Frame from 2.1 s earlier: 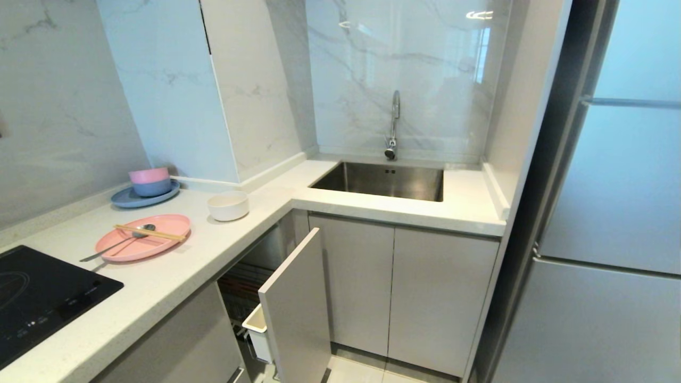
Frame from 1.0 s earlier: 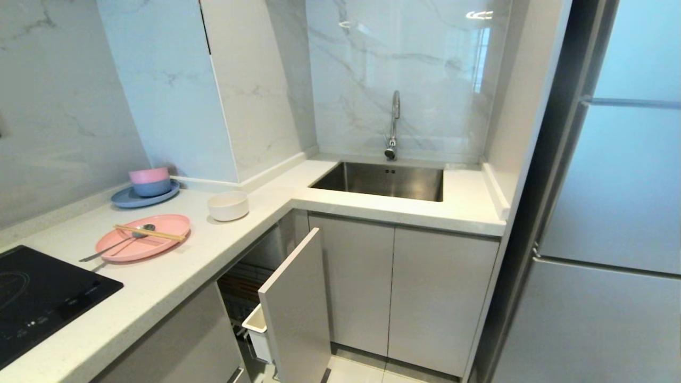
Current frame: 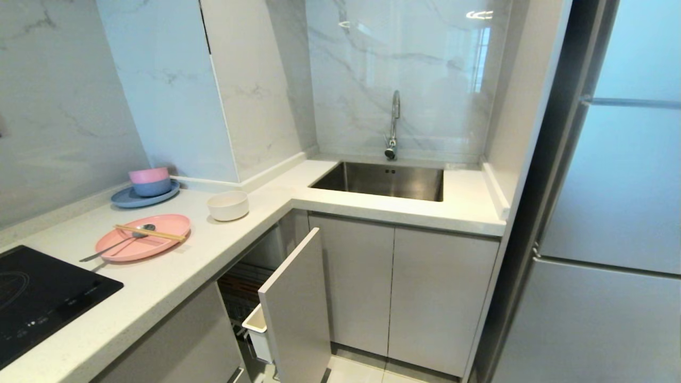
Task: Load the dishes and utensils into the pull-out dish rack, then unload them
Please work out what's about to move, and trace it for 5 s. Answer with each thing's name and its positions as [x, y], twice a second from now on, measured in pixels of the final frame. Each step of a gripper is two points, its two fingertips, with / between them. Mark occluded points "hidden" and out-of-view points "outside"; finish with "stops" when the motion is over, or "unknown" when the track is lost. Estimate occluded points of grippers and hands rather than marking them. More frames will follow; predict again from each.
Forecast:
robot's left gripper: outside [179, 159]/[180, 159] [254, 217]/[255, 217] [275, 235]/[275, 235] [279, 247]/[282, 247] [276, 251]/[299, 254] [279, 259]/[309, 263] [286, 265]/[318, 270] [294, 266]/[328, 272] [297, 265]/[333, 269] [302, 268]/[338, 272]

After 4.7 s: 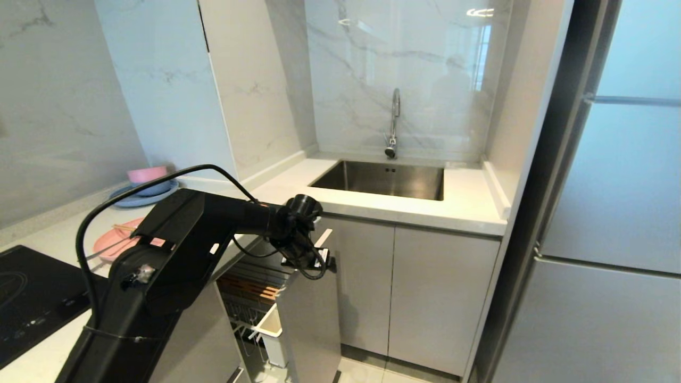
pull-out dish rack with gray front: [287, 314] [292, 316] [296, 317] [300, 319] [305, 320] [310, 322] [316, 323] [321, 324] stops
robot's left gripper: [299, 266]/[335, 270] [306, 270]/[343, 275] [314, 276]/[351, 282] [323, 282]/[361, 290] [334, 286]/[373, 296] [344, 291]/[383, 303] [355, 295]/[395, 310] [362, 296]/[403, 313] [354, 289]/[394, 304] [349, 278]/[381, 288] [336, 241]/[337, 241]

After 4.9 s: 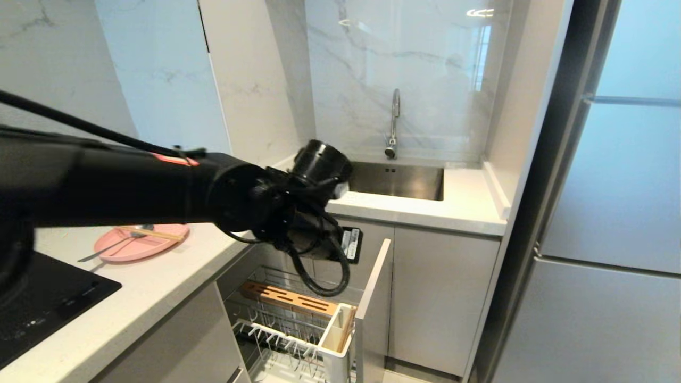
pull-out dish rack with gray front: [321, 324] [321, 324] [321, 324] [321, 324] [321, 324] [321, 324] [320, 321] [318, 316] [314, 309] [308, 297] [303, 284]
white bowl: hidden [228, 206] [228, 206] [228, 206] [228, 206] [228, 206] [224, 201] [219, 194] [210, 183] [193, 166] [169, 148]
robot's left gripper: [343, 249]/[344, 249] [212, 176]/[214, 176] outside outside outside outside stops

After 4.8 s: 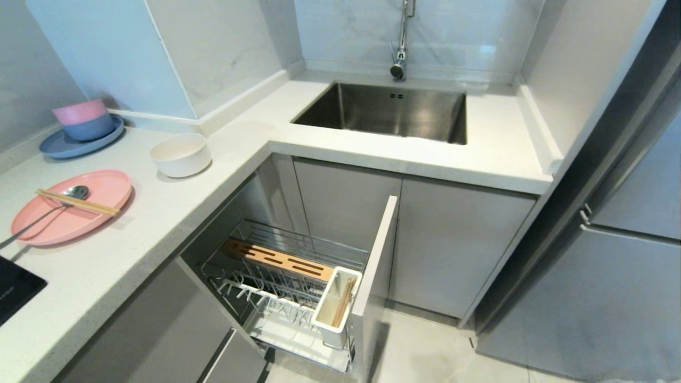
pull-out dish rack with gray front: [305, 289] [300, 277] [295, 264] [289, 252] stops
white bowl: [181, 155] [152, 136] [121, 116] [82, 97] [77, 94] stops
robot's left gripper: outside outside outside outside outside outside outside outside [81, 47]/[82, 46] [63, 59]/[89, 36] [67, 73]/[115, 37]

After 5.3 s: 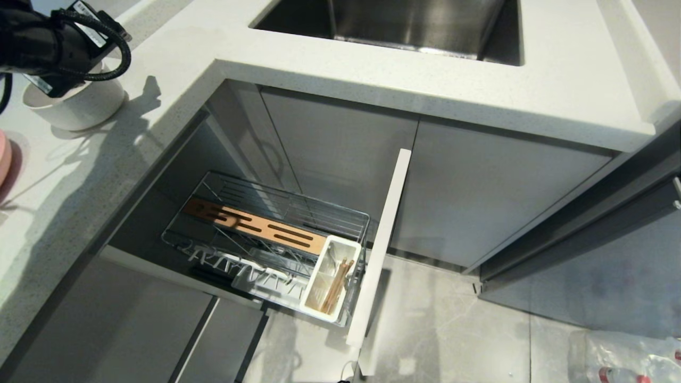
white bowl: [77, 94] [75, 93] [73, 93] [63, 93] [37, 93] [63, 75] [176, 97] [252, 143] [282, 179] [293, 186] [299, 190]
robot's left gripper: [78, 75]/[128, 38] [88, 85]/[142, 48] [111, 69]/[118, 64] [92, 50]/[94, 48] [72, 17]/[75, 14] outside [174, 20]/[175, 17] [259, 100]/[260, 98] [281, 150]/[282, 149] [288, 150]/[288, 148] [296, 169]/[296, 167]

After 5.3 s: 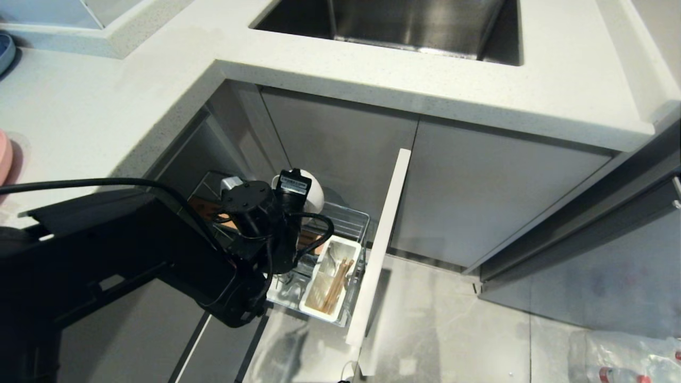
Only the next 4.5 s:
robot's left gripper: [297, 172]/[297, 170] [303, 181]/[303, 179] [304, 180]/[305, 179] [300, 177]/[301, 176] [300, 177]/[300, 175] [300, 181]/[300, 180] [299, 187]/[299, 186] [298, 188]/[299, 184] [291, 193]/[293, 168] [283, 197]/[289, 160]

